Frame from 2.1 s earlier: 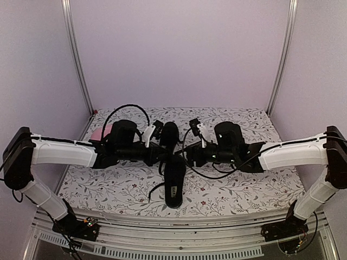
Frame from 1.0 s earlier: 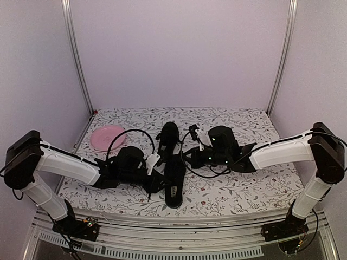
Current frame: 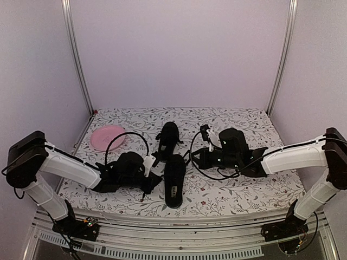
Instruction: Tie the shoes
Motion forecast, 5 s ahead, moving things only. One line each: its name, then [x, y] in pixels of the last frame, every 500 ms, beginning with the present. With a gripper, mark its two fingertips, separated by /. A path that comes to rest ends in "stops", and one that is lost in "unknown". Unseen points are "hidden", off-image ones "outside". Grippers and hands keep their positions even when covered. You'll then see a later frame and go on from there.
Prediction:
black lace-up shoe: [175, 181] [175, 181] [175, 185] [177, 191] stops
robot's left gripper: [161, 180]/[161, 180] [154, 183]/[154, 183] [161, 177]/[161, 177] [166, 173]/[166, 173] [169, 166]/[169, 166] [169, 167]/[169, 167] [170, 178]/[177, 181] [173, 191]/[179, 192] [169, 189]/[170, 189] [168, 185]/[168, 185] [165, 185]/[165, 185]
robot's right gripper: [190, 156]/[190, 156] [205, 166]/[205, 166] [162, 187]/[162, 187] [172, 210]/[175, 198] [172, 171]/[181, 166] [169, 169]/[170, 168] [176, 168]/[176, 168] [178, 168]/[178, 168] [186, 167]/[186, 167] [201, 177]/[201, 177] [202, 180]/[202, 180]

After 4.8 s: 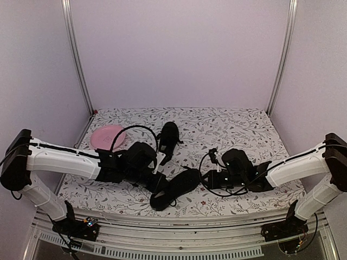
black lace-up shoe: [176, 189] [178, 190] [181, 189] stops
robot's left gripper: [167, 184]/[167, 184] [168, 193]/[168, 193] [178, 191]/[178, 191] [161, 182]/[168, 188] [161, 184]/[168, 192] [160, 188]/[160, 188] [123, 187]/[135, 190] [146, 179]/[155, 183] [169, 184]/[174, 190] [176, 188]/[181, 194] [175, 189]/[181, 197]
robot's right gripper: [201, 179]/[201, 179] [201, 183]/[201, 183] [199, 173]/[199, 173] [200, 169]/[200, 169] [199, 171]/[199, 171] [199, 170]/[199, 170] stops

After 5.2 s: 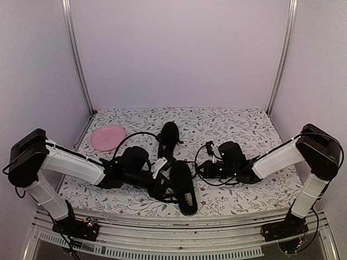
robot's left gripper: [173, 186]/[179, 194] [175, 189]/[179, 193] [178, 190]/[178, 190] [179, 186]/[179, 186] [185, 180]/[185, 180] [187, 178]/[187, 178] [186, 178]/[186, 178] [184, 176]/[187, 177] [163, 170]/[172, 172] [167, 172]/[168, 172] [160, 150]/[160, 150]
robot's right gripper: [196, 169]/[197, 169] [196, 170]/[196, 170] [196, 169]/[196, 169] [171, 169]/[172, 168] [186, 168]/[193, 164] [182, 185]/[190, 177] [181, 183]/[185, 179] [184, 180]/[184, 180] stops

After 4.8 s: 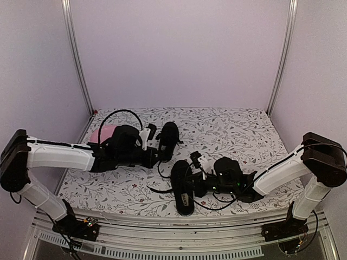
robot's left gripper: [162, 156]/[162, 156] [166, 180]/[166, 180] [186, 198]/[186, 198] [186, 203]/[190, 204] [161, 174]/[170, 175] [175, 169]/[183, 170] [182, 173]/[182, 173] stops
robot's right gripper: [183, 179]/[183, 179] [179, 180]/[179, 180] [177, 180]/[177, 179] [177, 179]/[177, 179] [179, 180]/[179, 180] [178, 180]/[178, 180] [178, 181]/[179, 180] [184, 192]/[189, 186] [182, 206]/[186, 200] [183, 199]/[183, 199] [188, 185]/[188, 185]

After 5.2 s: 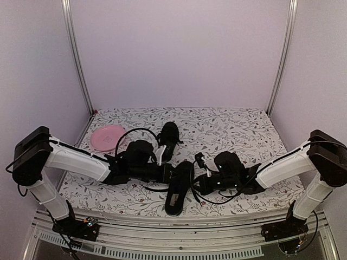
robot's left gripper: [181, 175]/[181, 175] [173, 185]/[173, 185] [170, 190]/[171, 190] [159, 180]/[165, 182] [167, 181]/[173, 183] [171, 186]/[175, 187] [175, 192]/[177, 192] [172, 192]/[176, 191] [171, 186]/[175, 186] [174, 188]/[175, 188] [175, 186]/[175, 186]
robot's right gripper: [189, 185]/[190, 185] [189, 186]/[189, 186] [191, 187]/[191, 187] [191, 187]/[191, 187] [190, 187]/[191, 187] [190, 188]/[191, 188] [190, 187]/[190, 187] [189, 184]/[189, 184] [189, 184]/[189, 184] [189, 184]/[189, 184] [183, 188]/[183, 188]

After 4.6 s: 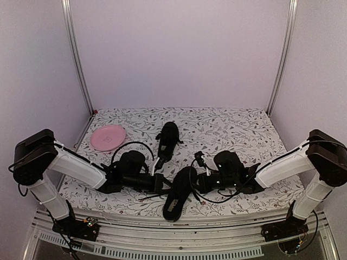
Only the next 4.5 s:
robot's left gripper: [175, 188]/[175, 188] [175, 186]/[175, 186] [176, 183]/[176, 183] [173, 182]/[175, 183] [167, 184]/[173, 186] [167, 194]/[172, 196] [168, 200]/[169, 200] [167, 205]/[169, 206] [163, 192]/[168, 194] [169, 193]/[171, 194]
robot's right gripper: [188, 184]/[188, 184] [181, 189]/[181, 189] [178, 190]/[178, 190] [177, 192]/[177, 192] [178, 192]/[178, 192] [179, 192]/[179, 191] [183, 192]/[183, 191] stops

